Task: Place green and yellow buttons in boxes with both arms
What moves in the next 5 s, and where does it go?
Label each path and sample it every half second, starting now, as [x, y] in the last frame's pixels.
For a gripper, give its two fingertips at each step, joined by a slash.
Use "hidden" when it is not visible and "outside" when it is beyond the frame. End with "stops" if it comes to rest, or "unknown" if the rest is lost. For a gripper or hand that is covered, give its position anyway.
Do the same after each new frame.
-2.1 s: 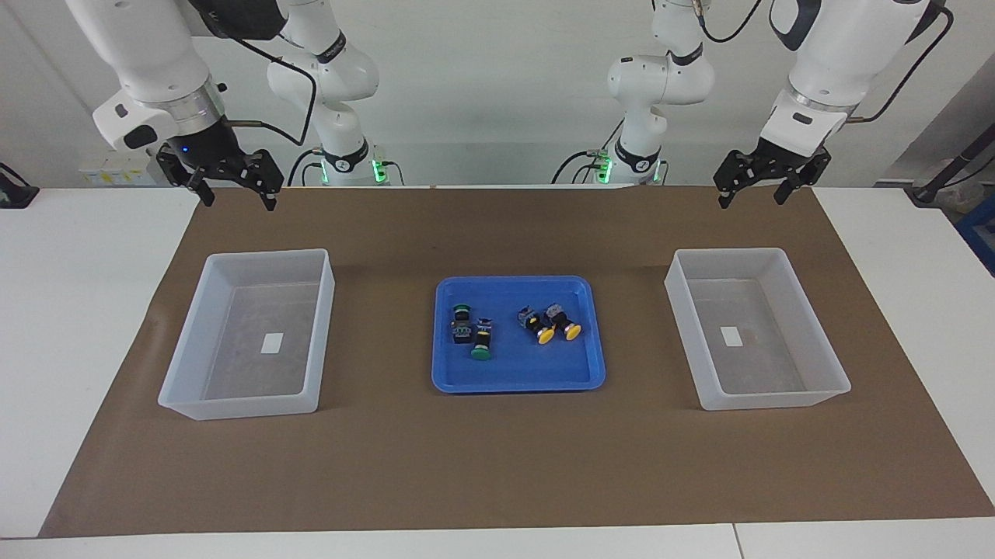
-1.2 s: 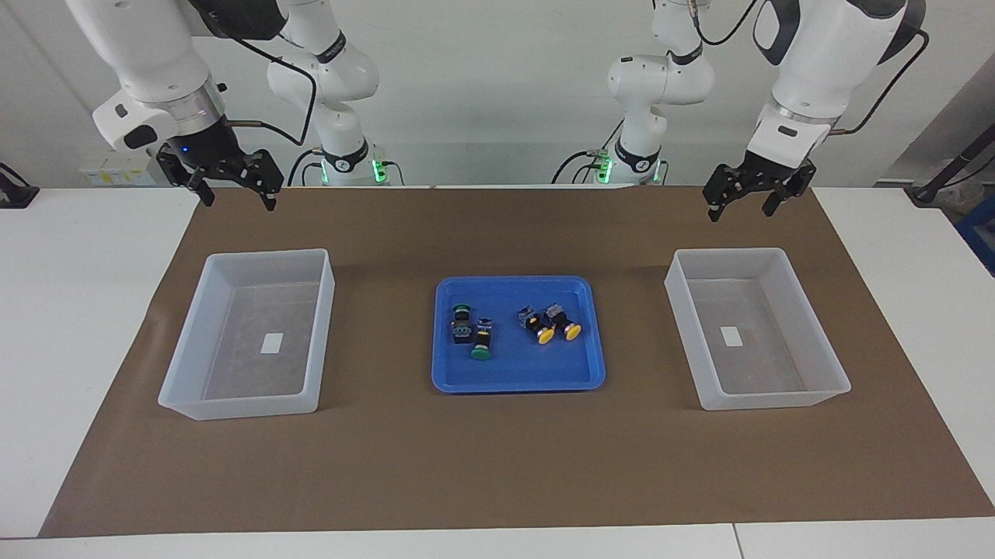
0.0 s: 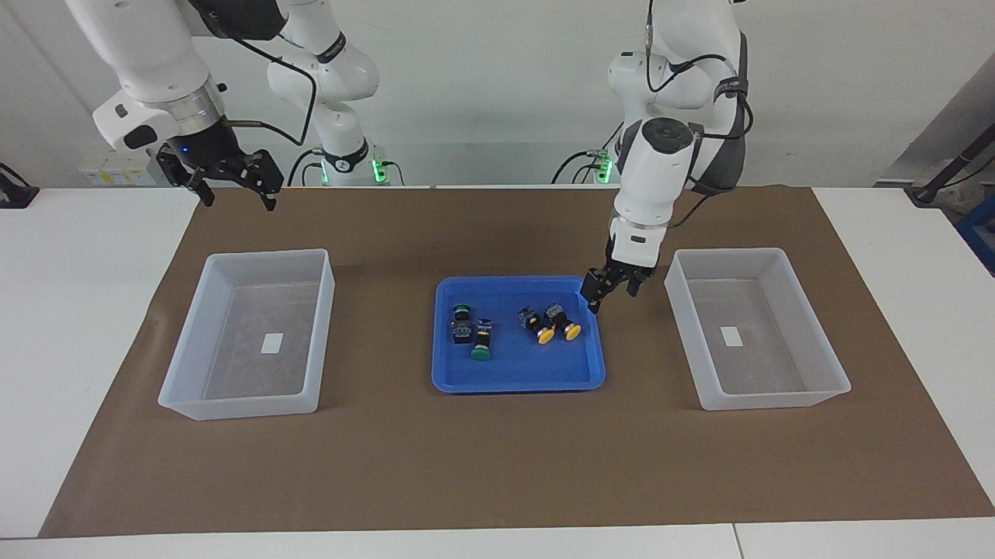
yellow push button: [563, 323] [563, 323] [563, 323] [563, 323] [564, 323] [564, 324] [594, 328] [641, 324] [693, 318] [735, 319] [751, 325]
robot's left gripper: [594, 312]/[629, 296] [567, 328]/[598, 310] [558, 334]/[587, 315] [554, 338]/[581, 316] [556, 341]/[574, 325] [562, 339]/[572, 331] [583, 345]/[592, 336] [642, 338]/[653, 330] [689, 330]/[703, 324] [736, 326]/[750, 322] [745, 339]/[760, 337]
robot's right gripper: [212, 202]/[269, 206] [212, 202]/[269, 206] [212, 202]/[269, 206] [212, 202]/[269, 206] [212, 202]/[269, 206] [212, 202]/[269, 206] [214, 202]/[271, 206] [231, 213]/[289, 216] [289, 245]/[343, 248] [368, 276]/[418, 281] [425, 304]/[471, 312]

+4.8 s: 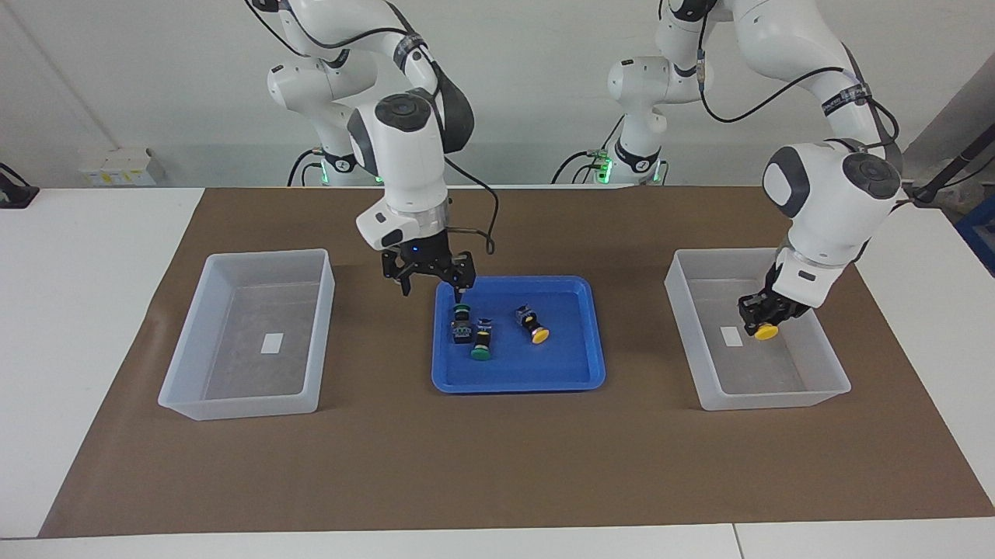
yellow push button: [757, 321] [740, 333] [738, 356] [737, 368] stops
green push button: [482, 339] [482, 339] [482, 339] [483, 339] [483, 339] [408, 315] [309, 295] [280, 316] [252, 336] [242, 340] [242, 340]
robot's left gripper: [752, 331]/[767, 328] [736, 344]/[750, 342] [728, 343]/[755, 338] [741, 331]/[771, 326] [717, 331]/[744, 325] [665, 331]/[689, 320] [610, 329]/[631, 315] [555, 324]/[576, 310] [518, 329]/[538, 316] [511, 326]/[530, 314] [517, 325]/[528, 319]
robot's right gripper: [408, 293]/[455, 300] [452, 315]/[493, 323] [470, 326]/[503, 332] [479, 331]/[499, 335] [481, 333]/[496, 336] [410, 306]/[427, 311] [303, 283]/[320, 285] [255, 299]/[272, 299] [246, 328]/[262, 328] [237, 332]/[254, 331] [217, 328]/[261, 327]

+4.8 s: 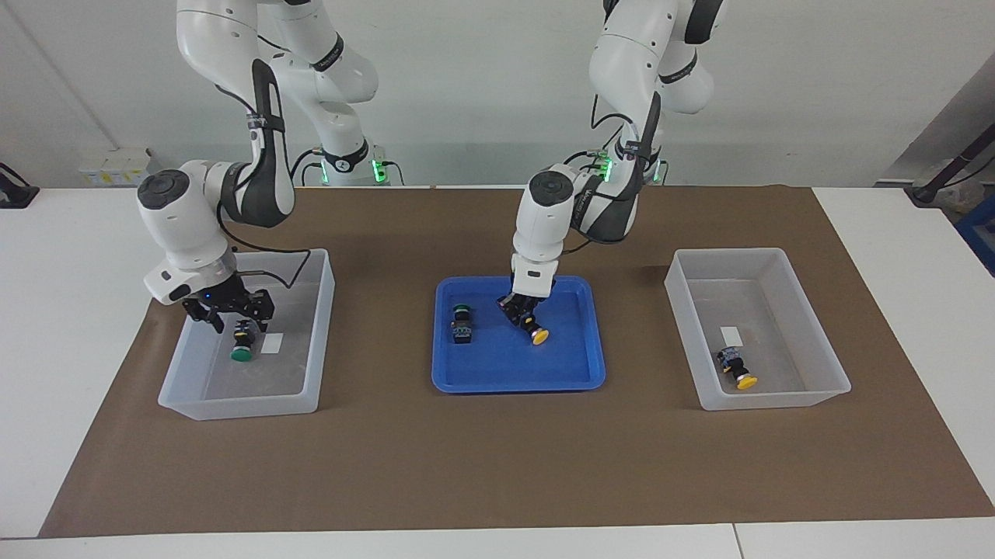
yellow push button: [532, 326] [561, 332] [613, 326] [677, 322] [725, 324] [747, 320] [758, 314] [762, 310] [752, 317] [737, 328] [737, 328]
green push button: [462, 323] [462, 323] [462, 323] [462, 323] [462, 323] [462, 323] [460, 323] [399, 316] [315, 311] [271, 320] [273, 333]
robot's left gripper: [515, 324]/[525, 318] [532, 330]/[542, 323] [601, 314]/[612, 306] [653, 314]/[665, 307] [707, 312]/[721, 308] [732, 304]/[746, 302] [741, 301]/[755, 300] [746, 297]/[760, 296] [746, 291]/[775, 290] [755, 276]/[792, 275] [762, 252]/[802, 250]
robot's right gripper: [223, 330]/[262, 329] [241, 320]/[288, 320] [340, 310]/[388, 311] [417, 319]/[464, 317] [442, 327]/[485, 323] [445, 328]/[481, 326] [455, 328]/[473, 327] [400, 315]/[421, 316] [291, 308]/[313, 308] [266, 323]/[287, 321] [263, 341]/[283, 338]

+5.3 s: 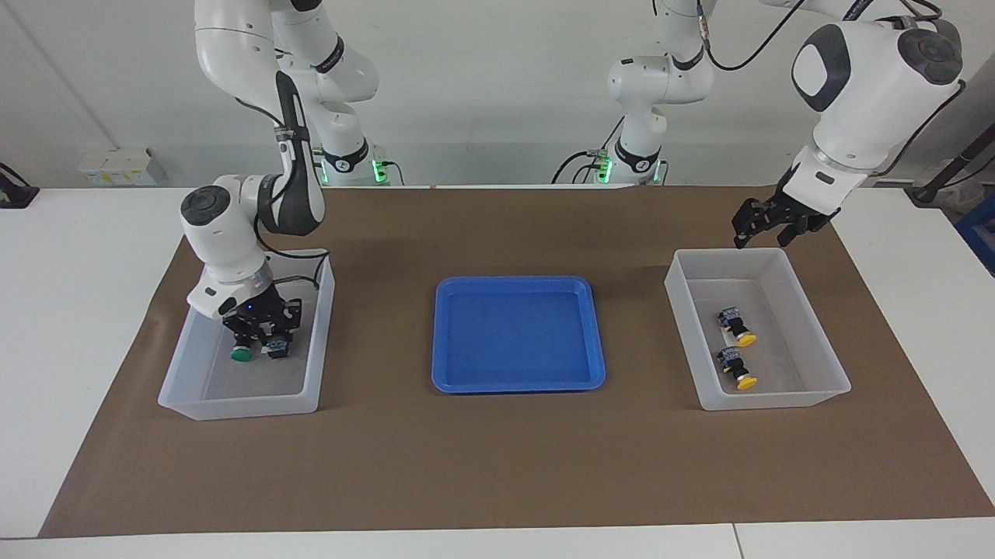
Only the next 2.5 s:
robot's left gripper: [742, 244]/[782, 242] [750, 219]/[793, 217] [749, 216]/[799, 212] [758, 222]/[809, 218] [755, 223]/[805, 219] [750, 221]/[801, 219]
robot's right gripper: [267, 343]/[289, 339] [242, 335]/[289, 328] [226, 281]/[279, 280] [203, 226]/[260, 228] [193, 213]/[251, 215] [195, 215]/[253, 216]

